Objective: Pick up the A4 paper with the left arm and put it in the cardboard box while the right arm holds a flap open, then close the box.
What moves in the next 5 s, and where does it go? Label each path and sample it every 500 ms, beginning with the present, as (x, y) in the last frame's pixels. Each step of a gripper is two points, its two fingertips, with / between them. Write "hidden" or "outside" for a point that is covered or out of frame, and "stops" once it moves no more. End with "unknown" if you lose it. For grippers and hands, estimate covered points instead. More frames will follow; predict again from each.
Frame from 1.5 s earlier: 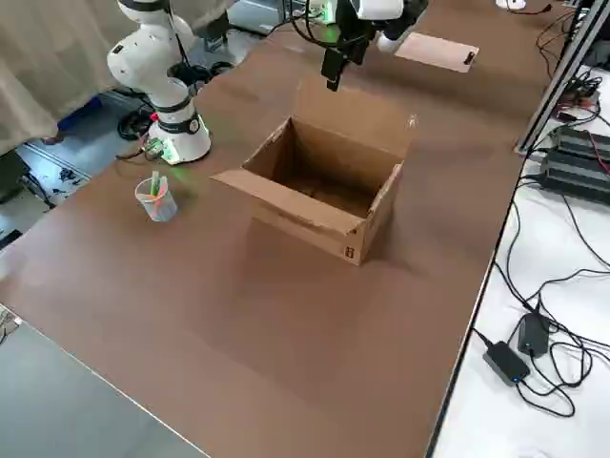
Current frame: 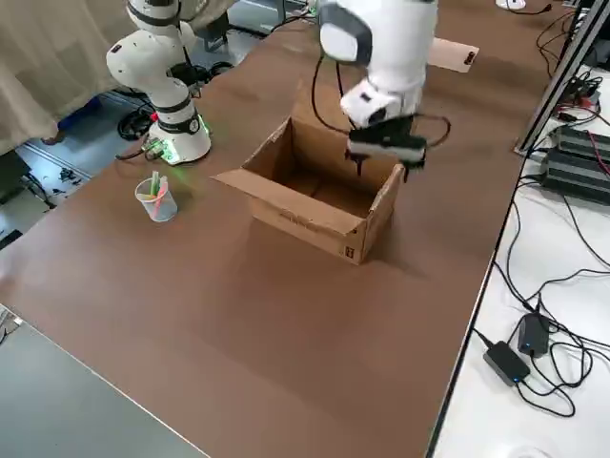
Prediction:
brown cardboard box: (322, 181) (322, 181) (322, 181) (322, 180) (324, 182) (326, 184) (334, 157) (355, 122) (372, 103) (390, 84) (388, 75)
white A4 paper: (437, 52) (437, 52) (437, 52) (437, 52) (437, 52) (438, 52) (438, 52) (438, 52) (444, 47) (450, 41) (457, 23)
robot's left gripper: outside (492, 37)/(474, 28) (484, 58)/(465, 50) (481, 60)/(463, 53) (481, 59)/(466, 54) (478, 59)/(469, 56) (477, 59)/(470, 56) (478, 58)/(472, 57) (481, 58)/(475, 56) (489, 43)/(483, 42) (496, 25)/(489, 23)
robot's right gripper: (362, 173)/(403, 178) (371, 199)/(411, 208) (364, 209)/(400, 221) (358, 213)/(391, 224) (370, 220)/(378, 223) (376, 221)/(377, 221) (395, 183)/(396, 183) (410, 138)/(411, 138) (420, 106)/(421, 106) (428, 90)/(429, 91) (427, 90)/(428, 90)

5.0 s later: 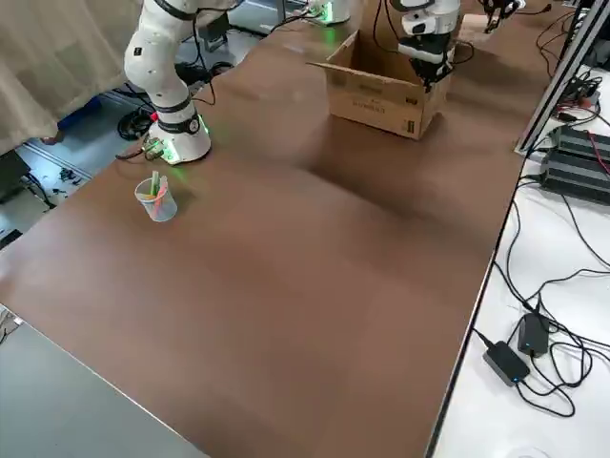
white A4 paper: (457, 23) hidden hidden hidden hidden hidden hidden hidden hidden (426, 12) (421, 24)
robot's left gripper: (496, 25)/(489, 23) (499, 12)/(492, 10) outside outside outside outside outside outside outside (467, 7)/(457, 8) (463, 15)/(453, 17)
robot's right gripper: (427, 90)/(428, 90) (427, 95)/(428, 95) (422, 98)/(434, 101) (413, 77)/(440, 84) (406, 42)/(437, 48) (398, 53)/(436, 53) (360, 87)/(392, 73) (350, 98)/(376, 78) (346, 100)/(372, 80) (343, 106)/(367, 85) (344, 114)/(368, 92)

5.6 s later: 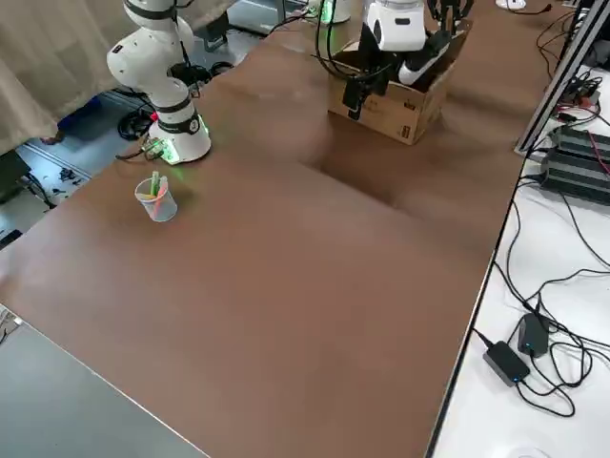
white A4 paper: (416, 38) (411, 45) (407, 51) (403, 58) (400, 64) hidden hidden hidden hidden hidden hidden
robot's left gripper: (453, 35)/(444, 35) (444, 46)/(436, 46) (442, 49)/(434, 49) (436, 56)/(428, 55) (431, 63)/(423, 62) (432, 64)/(422, 63) (461, 22)/(438, 21) outside (468, 11)/(468, 11) (441, 39)/(441, 39) (436, 45)/(435, 45)
robot's right gripper: (355, 116)/(379, 93) (354, 113)/(378, 90) (341, 110)/(365, 88) (333, 109)/(357, 87) (329, 108)/(353, 86) (329, 108)/(353, 85) (328, 108)/(351, 85) (308, 105)/(329, 85) (312, 110)/(322, 101) (326, 92)/(332, 88) (337, 82)/(337, 82)

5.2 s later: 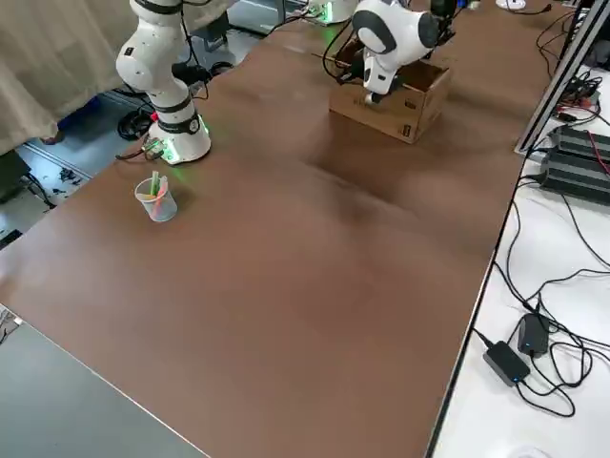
robot's left gripper: (428, 57)/(428, 56) (426, 70)/(425, 69) (449, 40)/(448, 40) (476, 13)/(467, 9) outside outside outside outside outside outside outside
robot's right gripper: (339, 80)/(339, 80) (349, 63)/(349, 63) (355, 42)/(356, 42) (361, 34)/(361, 34) (365, 53)/(366, 53) (365, 57)/(365, 57) (364, 67)/(364, 66) (364, 64)/(372, 60) (380, 42)/(394, 37) (374, 37)/(396, 28) (355, 65)/(384, 50)

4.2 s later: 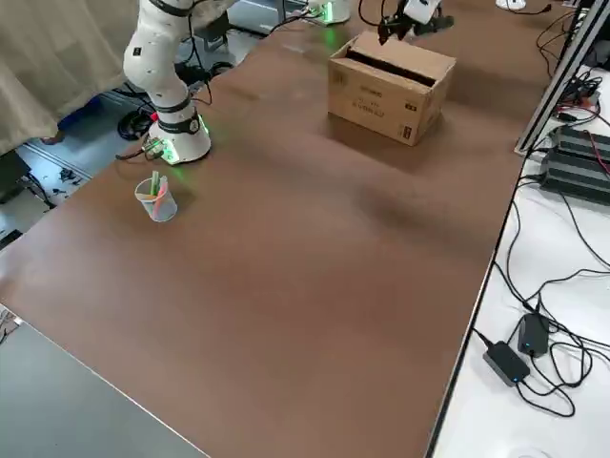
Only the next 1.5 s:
robot's right gripper: (382, 42)/(399, 37) (364, 44)/(394, 34) (343, 79)/(373, 63) (331, 77)/(360, 57)

